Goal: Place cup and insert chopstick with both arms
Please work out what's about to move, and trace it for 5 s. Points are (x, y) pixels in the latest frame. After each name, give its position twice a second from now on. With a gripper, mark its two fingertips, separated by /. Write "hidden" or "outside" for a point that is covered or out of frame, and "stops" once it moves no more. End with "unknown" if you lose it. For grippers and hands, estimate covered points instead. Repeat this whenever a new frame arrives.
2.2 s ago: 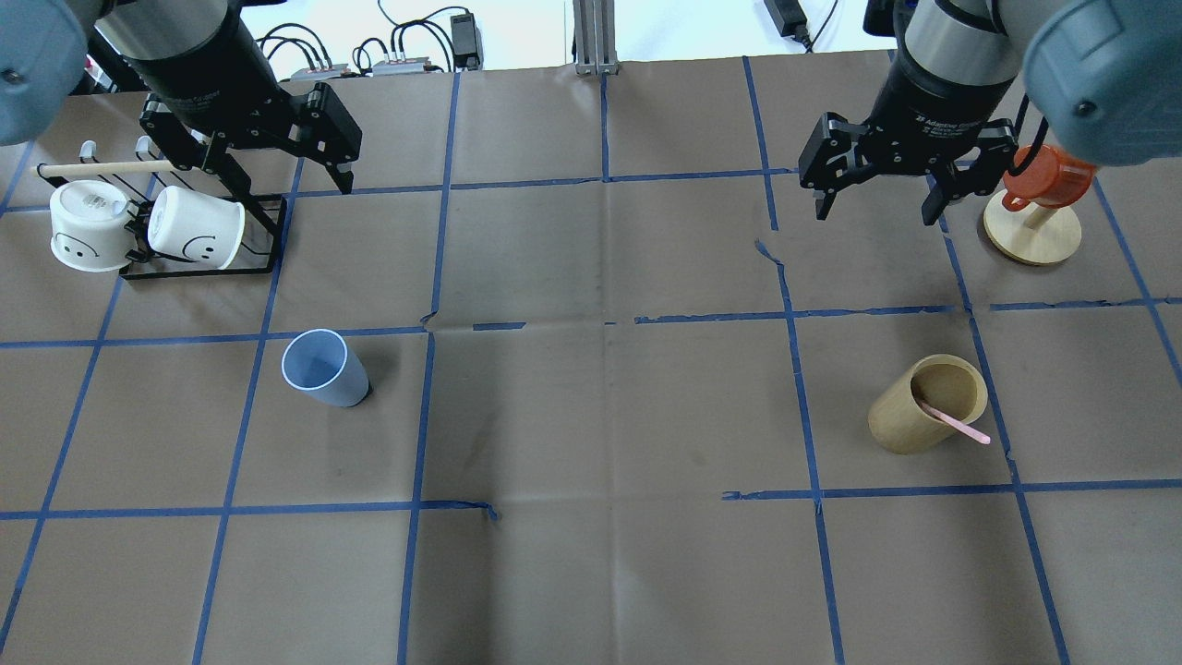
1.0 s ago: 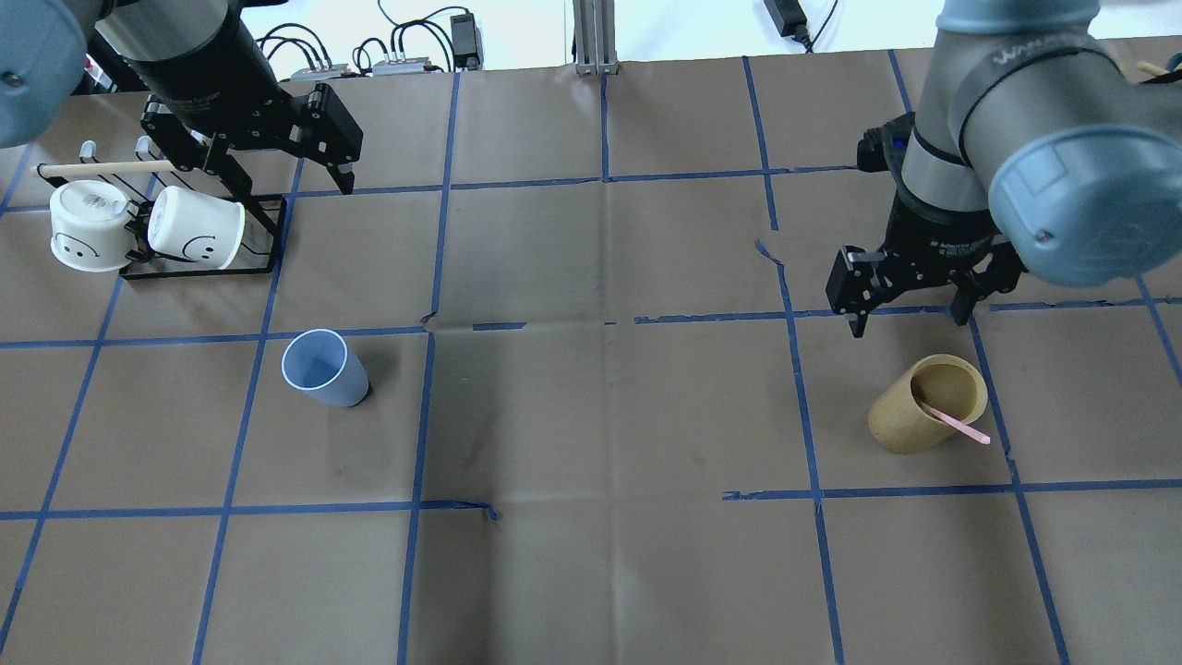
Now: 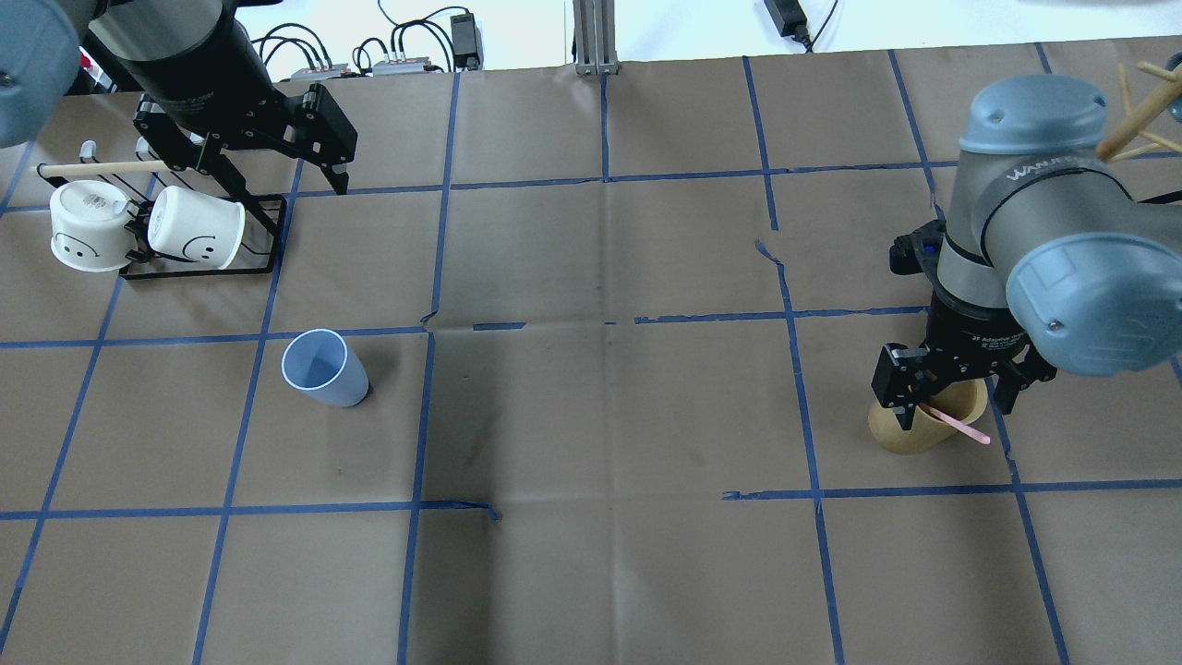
pink chopstick: (946, 419) (946, 419) (946, 419) (946, 417) (947, 411) (955, 379) (978, 336) (1002, 303) (998, 271) (977, 248) (951, 246)
tan wooden cup: (927, 405) (927, 404) (926, 403) (924, 402) (922, 399) (922, 378) (922, 368) stops
robot's left gripper: (245, 191)/(340, 185) (245, 191)/(340, 186) (245, 191)/(340, 186) (244, 191)/(339, 185) (243, 191)/(338, 185) (225, 193)/(319, 186) (191, 245)/(280, 239) (196, 292)/(275, 283) (231, 342)/(303, 333) (250, 371)/(320, 362) (268, 372)/(312, 366)
robot's right gripper: (906, 421)/(996, 408) (922, 426)/(1011, 417) (952, 434)/(977, 432) (958, 441)/(967, 441) (960, 430)/(968, 429) (971, 396)/(980, 395) (1002, 347)/(1012, 346) (1021, 315)/(1031, 315) (1019, 276)/(1030, 276) (997, 244)/(1008, 244) (969, 244)/(980, 244)

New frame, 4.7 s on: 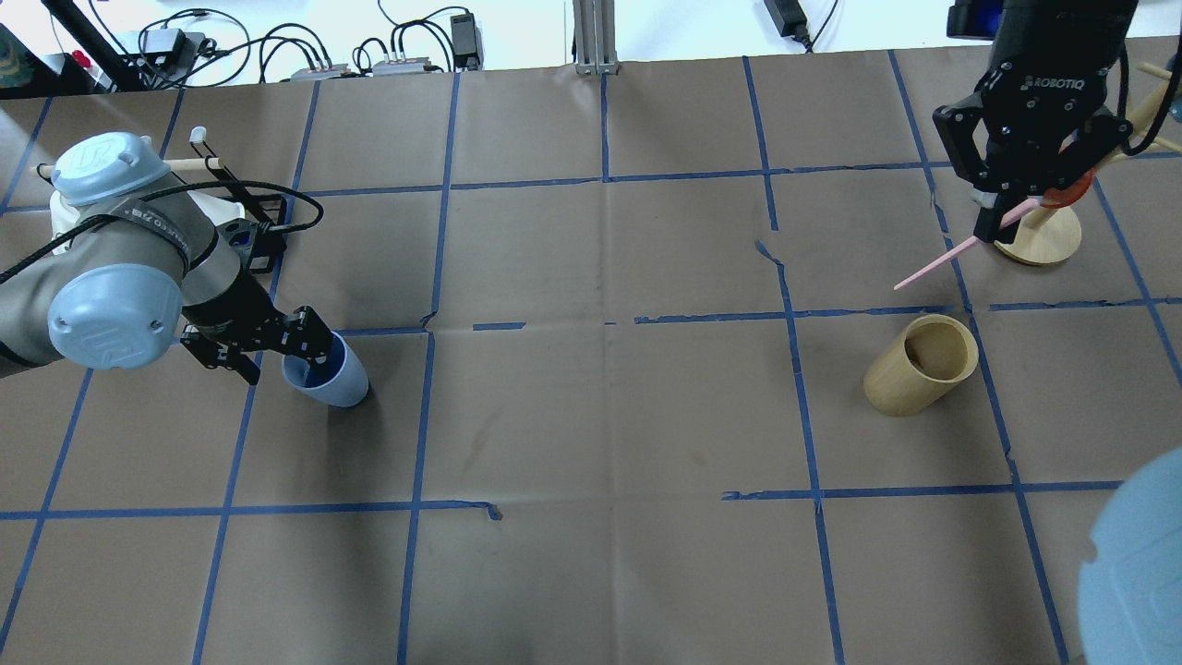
light blue cup: (325, 368) (328, 368) (358, 340) (443, 297) (549, 293) (601, 312) stops
pink chopstick: (968, 244) (942, 248) (921, 254) (910, 259) (910, 262) (910, 264) (896, 264) (871, 264) (847, 264) (797, 263) (727, 260)
robot's left gripper: (253, 372)/(321, 363) (279, 371)/(303, 368) (302, 353)/(305, 352) (406, 293)/(410, 292) (529, 287)/(533, 286) (562, 309)/(566, 308) (543, 296)/(587, 290) (482, 227)/(558, 215) (359, 215)/(446, 205) (302, 198)/(392, 188) (289, 196)/(380, 186)
robot's right gripper: (987, 242)/(998, 243) (955, 245)/(965, 245) (938, 250)/(949, 251) (925, 256)/(936, 257) (928, 258)/(938, 259) (926, 259)/(936, 260) (922, 259)/(932, 260) (918, 258)/(928, 259) (882, 258)/(893, 260) (804, 256)/(815, 259) (729, 253)/(739, 256)

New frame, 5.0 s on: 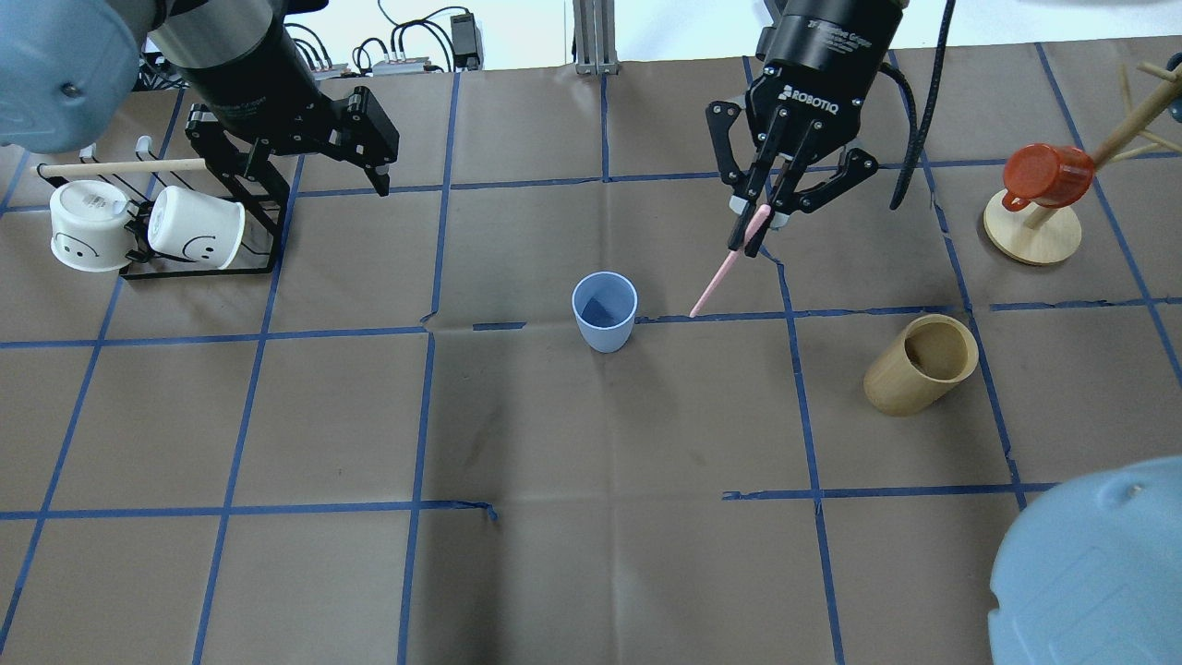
pink chopstick: (730, 260) (684, 254) (656, 244) (644, 230) (637, 234) (629, 244) (622, 254) (621, 257) (622, 263) (633, 299) (636, 312)
robot's right gripper: (734, 253)/(744, 256) (676, 252)/(686, 256) (658, 213)/(667, 217) (646, 210)/(655, 214) (639, 221)/(647, 225) (630, 229)/(638, 233) (624, 239)/(632, 242) (623, 242)/(631, 246) (622, 243)/(633, 248) (609, 237)/(648, 253) (614, 232)/(652, 247)

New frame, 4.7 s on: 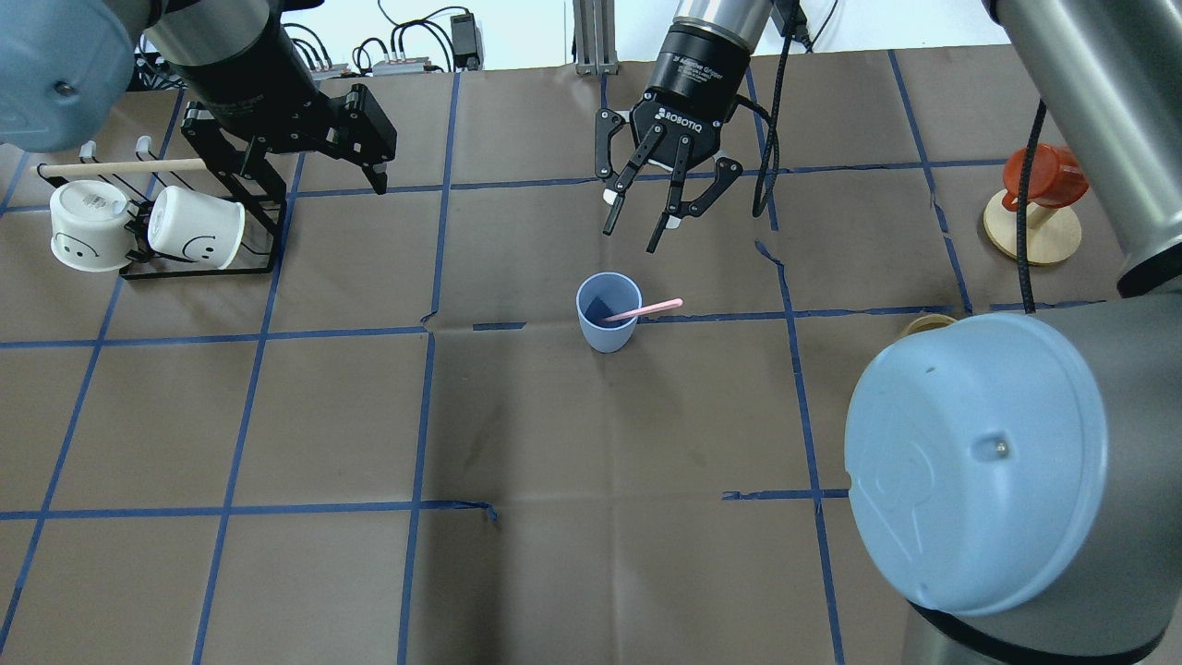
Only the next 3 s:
robot's right gripper: (609, 236)/(648, 253) (628, 230)/(664, 243) (668, 218)/(699, 225) (690, 249)/(718, 254) (741, 260)/(773, 262) (776, 240)/(834, 236) (812, 216)/(905, 209)

